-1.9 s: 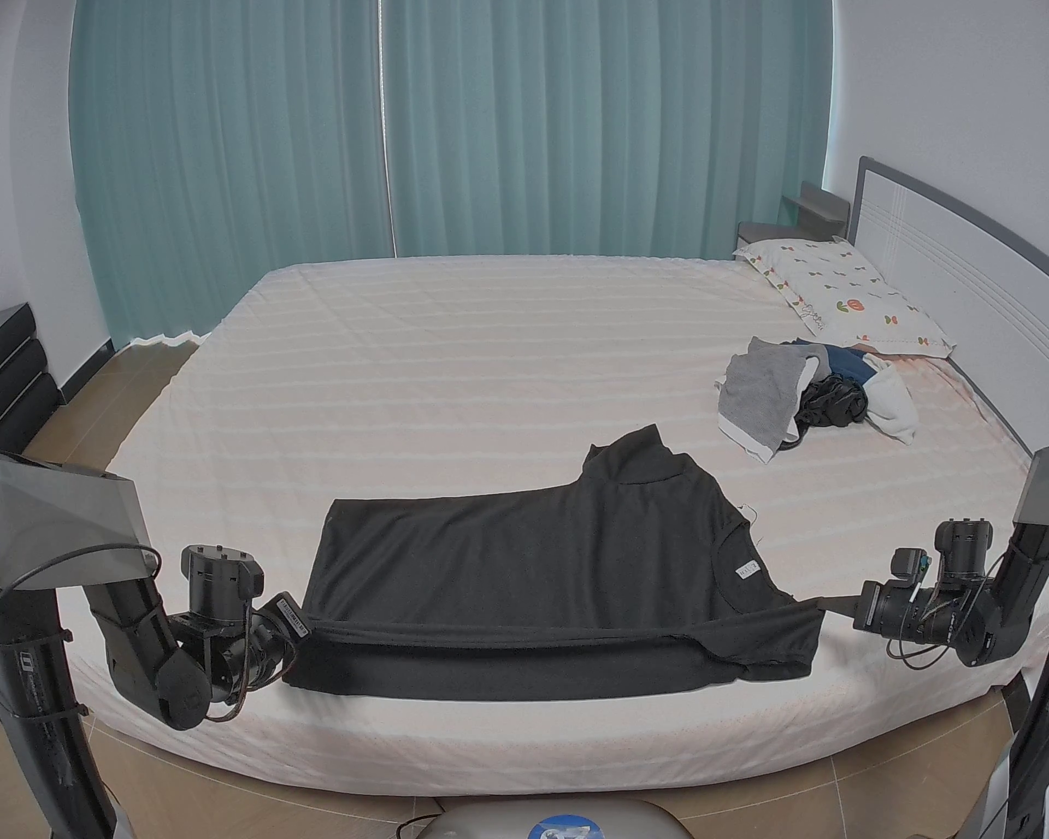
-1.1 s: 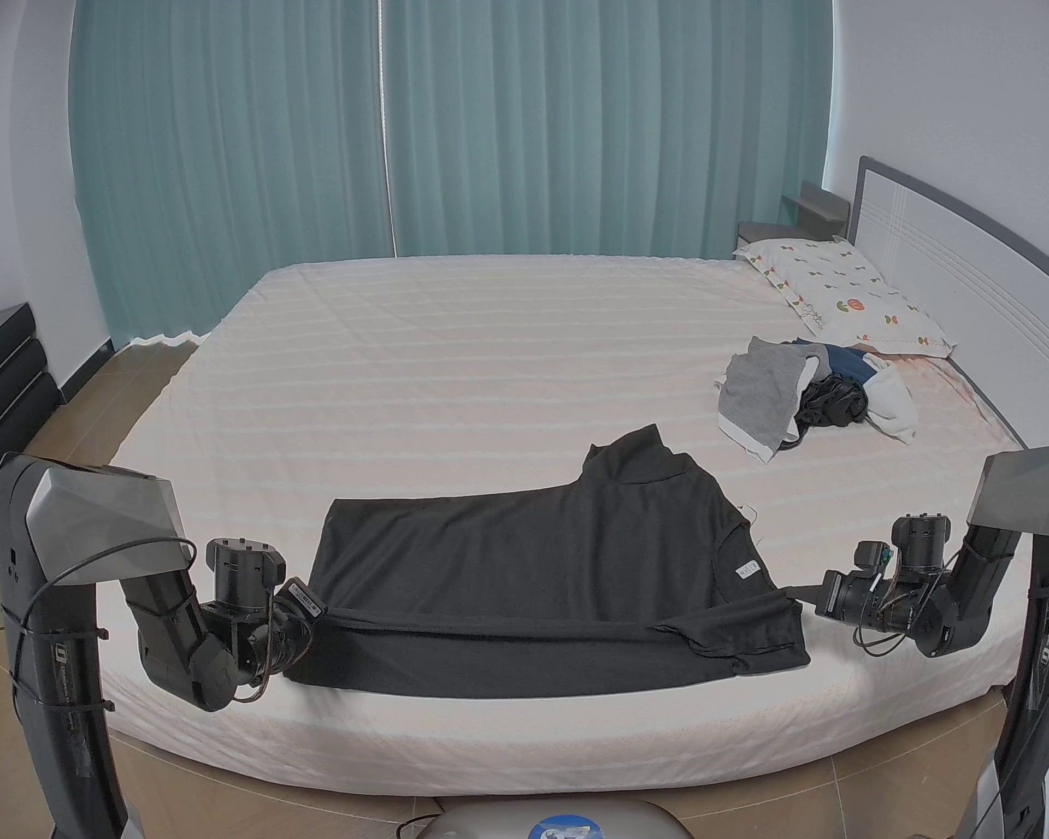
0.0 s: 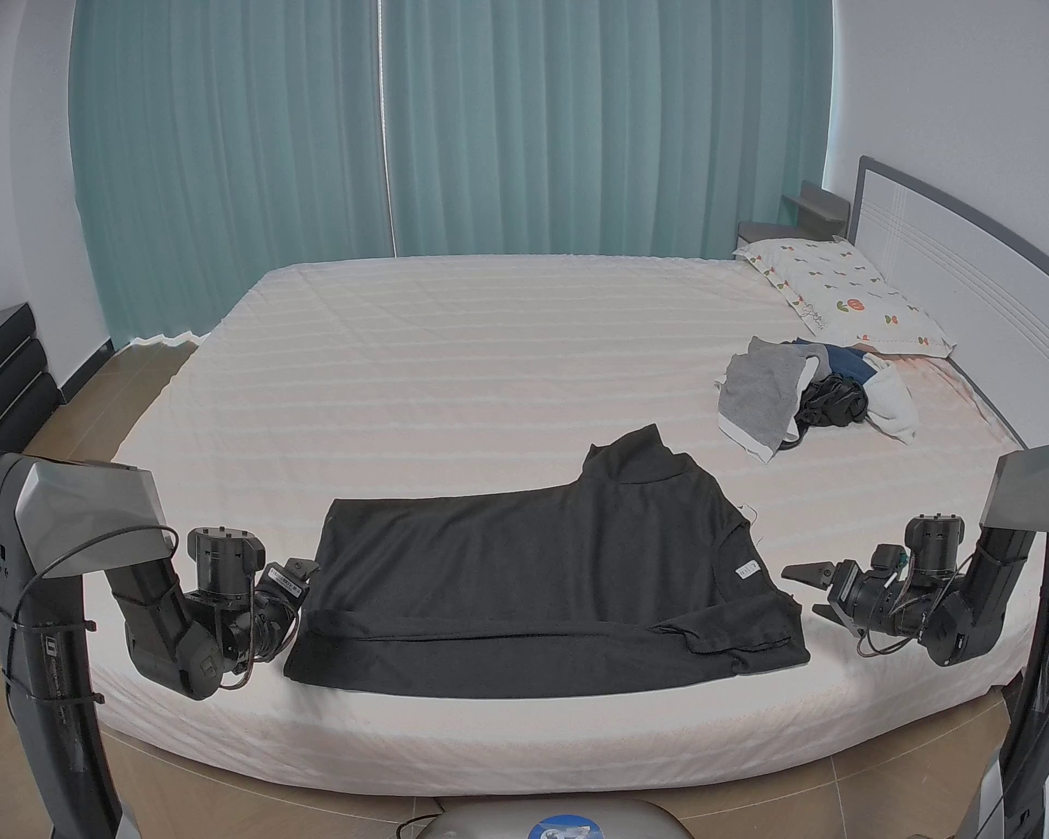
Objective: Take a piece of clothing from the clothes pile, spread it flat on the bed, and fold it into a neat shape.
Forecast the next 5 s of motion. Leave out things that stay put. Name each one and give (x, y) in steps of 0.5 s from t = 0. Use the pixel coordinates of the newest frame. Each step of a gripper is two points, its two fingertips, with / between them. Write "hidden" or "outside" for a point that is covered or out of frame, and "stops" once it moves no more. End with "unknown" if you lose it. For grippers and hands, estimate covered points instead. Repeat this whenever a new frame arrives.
black T-shirt: (557, 583) (557, 583) (557, 583) (557, 583) (557, 583) (557, 583) (557, 583) (559, 604) (559, 616) stops
robot's left gripper: (284, 624)/(314, 567) (283, 641)/(310, 580) (283, 642)/(310, 581) (283, 641)/(311, 581) (283, 642)/(311, 581) (284, 641)/(311, 580) (283, 638)/(310, 577) (284, 634)/(313, 574) (303, 650)/(343, 599) (288, 663)/(336, 619) (310, 647)/(315, 643)
robot's right gripper: (787, 567)/(816, 602) (763, 588)/(791, 640) (751, 597)/(783, 647) (752, 616)/(770, 640) (767, 626)/(768, 629) (770, 642)/(773, 644) (764, 615)/(800, 659) (786, 585)/(816, 632) stops

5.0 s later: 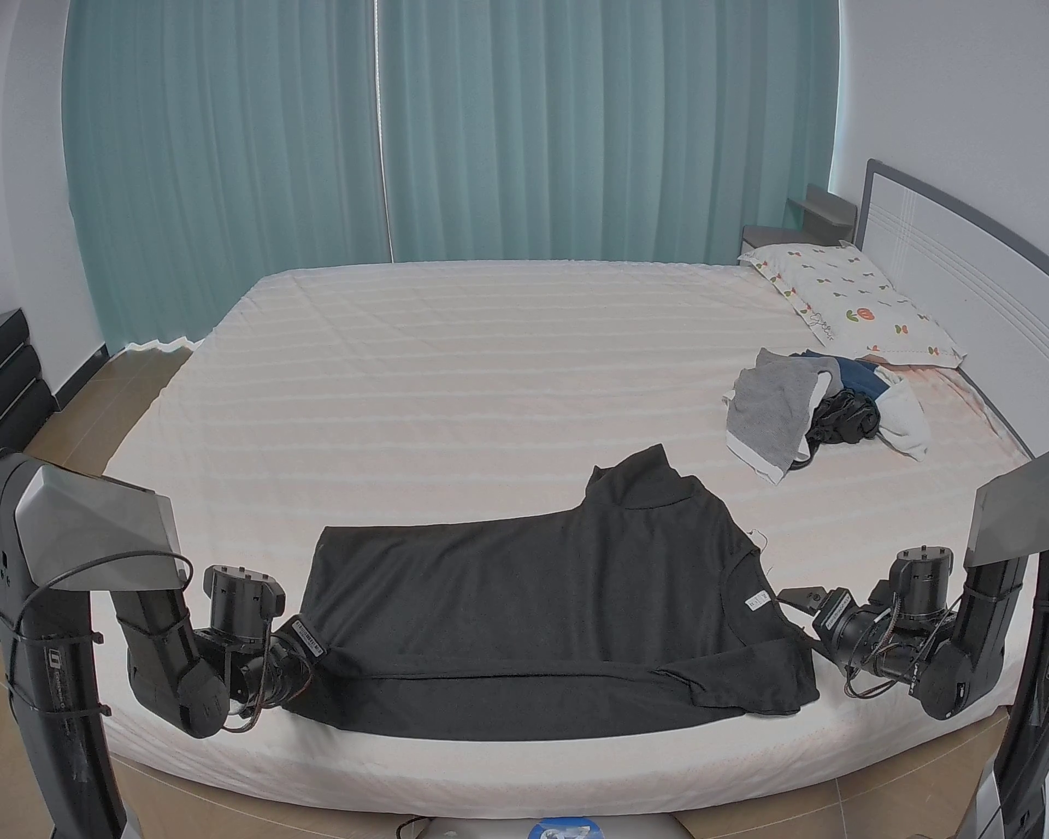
black T-shirt: (559, 618) (559, 616) (557, 614) (557, 614) (557, 614) (557, 614) (557, 613) (557, 611) (557, 611) (557, 603) (556, 585)
robot's left gripper: (310, 647)/(315, 643) (292, 646)/(294, 644) (291, 641)/(293, 639) (293, 637)/(295, 635) (293, 637)/(296, 635) (293, 636)/(296, 634) (293, 628)/(296, 625) (298, 625)/(300, 623) (279, 648)/(320, 599) (273, 653)/(311, 600) (286, 677)/(329, 628)
robot's right gripper: (784, 591)/(814, 638) (783, 594)/(814, 640) (776, 588)/(810, 630) (748, 596)/(785, 625) (751, 626)/(782, 642) (779, 615)/(781, 617) (783, 602)/(784, 604) (778, 602)/(779, 604) (762, 588)/(796, 616) (785, 573)/(814, 610) (788, 602)/(813, 650)

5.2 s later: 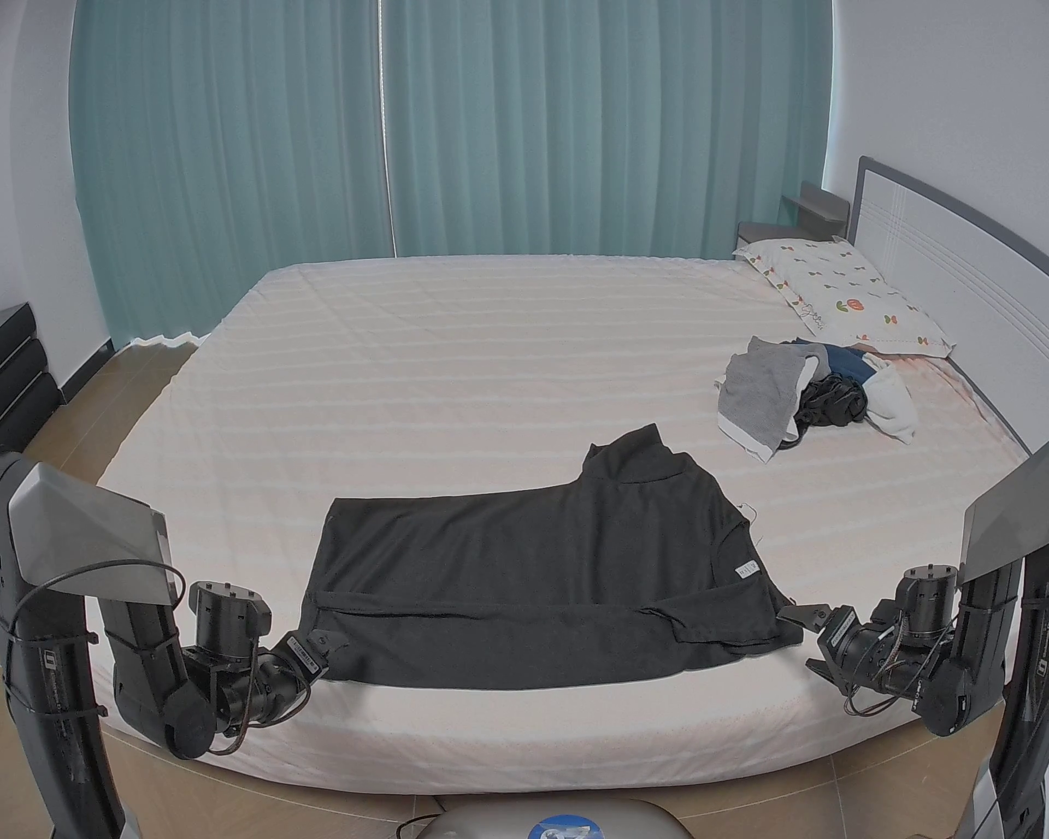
black T-shirt: (556, 577) (556, 577) (556, 577) (556, 577) (556, 581) (556, 587) (556, 594) (556, 595) (555, 607) (554, 623) (554, 638)
robot's left gripper: (297, 685)/(343, 639) (300, 673)/(349, 633) (317, 655)/(320, 652) (315, 654)/(318, 651) (304, 647)/(307, 645) (294, 663)/(297, 661) (293, 673)/(298, 671) (262, 688)/(320, 656) (250, 651)/(300, 609) (276, 648)/(322, 601) (288, 666)/(338, 624)
robot's right gripper: (785, 608)/(811, 656) (773, 624)/(804, 670) (757, 613)/(791, 657) (768, 621)/(771, 626) (782, 624)/(784, 627) (789, 632)/(791, 635) (791, 659)/(793, 662) (779, 630)/(817, 669) (821, 589)/(855, 631) (811, 591)/(842, 635) (806, 597)/(838, 640)

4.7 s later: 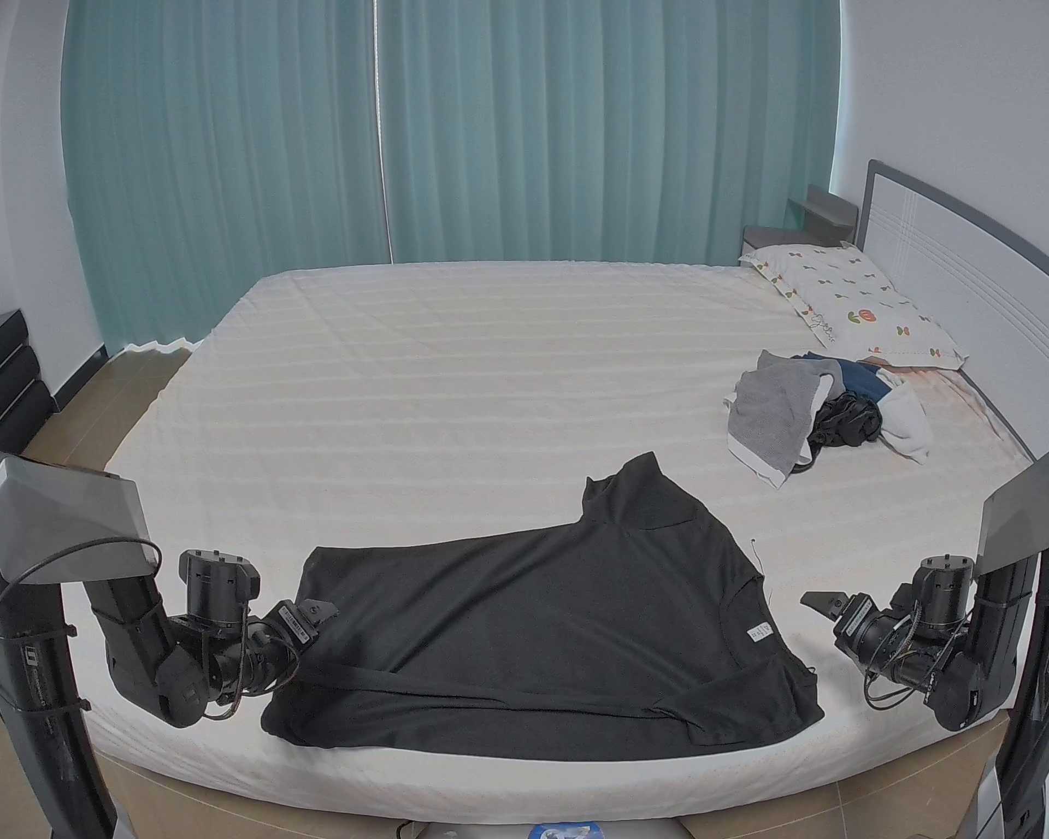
robot's left gripper: (285, 654)/(333, 609) (285, 671)/(337, 631) (297, 652)/(300, 649) (276, 645)/(279, 643) (278, 648)/(281, 645) (280, 651)/(282, 649) (280, 652)/(282, 650) (279, 650)/(282, 647) (277, 647)/(279, 645) (266, 637)/(268, 634) (253, 644)/(256, 642)
robot's right gripper: (808, 593)/(840, 637) (806, 597)/(838, 640) (800, 604)/(834, 646) (768, 615)/(806, 653) (741, 639)/(783, 660) (732, 654)/(777, 665) (760, 658)/(762, 659) (770, 627)/(772, 628) (774, 618)/(777, 619) (780, 607)/(781, 609) (803, 608)/(805, 609)

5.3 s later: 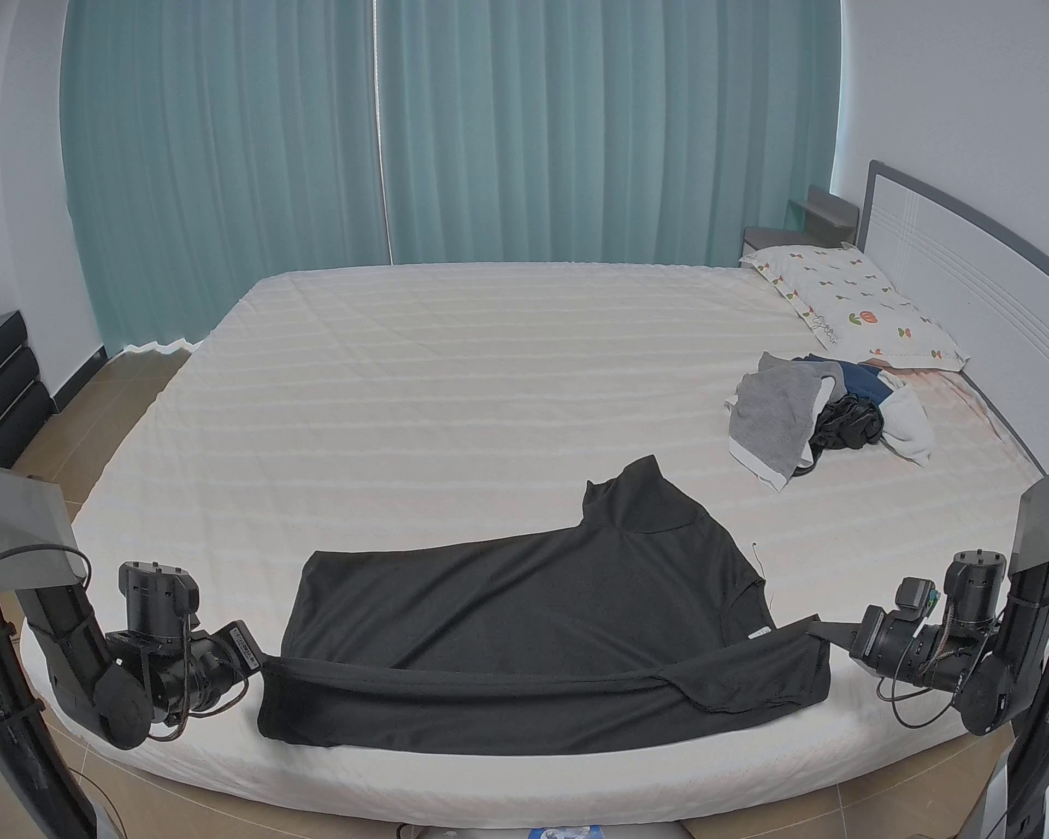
robot's left gripper: (252, 650)/(255, 648) (241, 659)/(244, 658) (234, 674)/(238, 674) (247, 662)/(250, 660) (275, 657)/(278, 655) (283, 663)/(286, 661) (253, 661)/(299, 618) (255, 576)/(301, 531) (295, 568)/(344, 532) (310, 547)/(319, 539) (307, 546)/(310, 542)
robot's right gripper: (815, 622)/(816, 623) (824, 630)/(825, 632) (826, 648)/(828, 648) (816, 644)/(818, 644) (793, 641)/(795, 641) (785, 646)/(787, 646) (772, 633)/(803, 660) (780, 614)/(805, 652) (776, 622)/(804, 655) stops

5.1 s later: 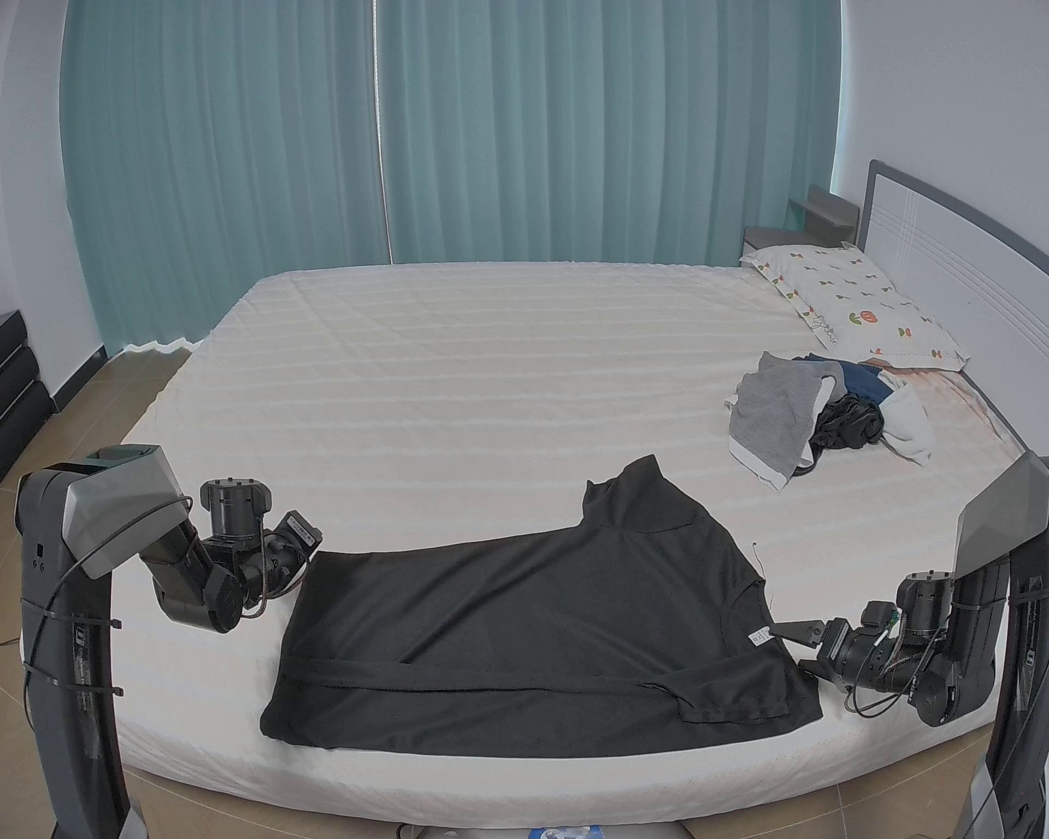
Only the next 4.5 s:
robot's left gripper: (307, 546)/(317, 533) (306, 564)/(345, 524) (309, 550)/(312, 548) (304, 536)/(306, 534) (308, 550)/(310, 547) (307, 548)/(309, 546) (312, 552)/(314, 550) (311, 551)/(313, 548) stops
robot's right gripper: (775, 624)/(803, 657) (775, 625)/(803, 658) (778, 625)/(805, 660) (780, 633)/(808, 668) (782, 636)/(809, 673) (784, 566)/(812, 607) (726, 496)/(768, 528) (687, 477)/(734, 500) (694, 500)/(711, 508) (711, 497)/(713, 498)

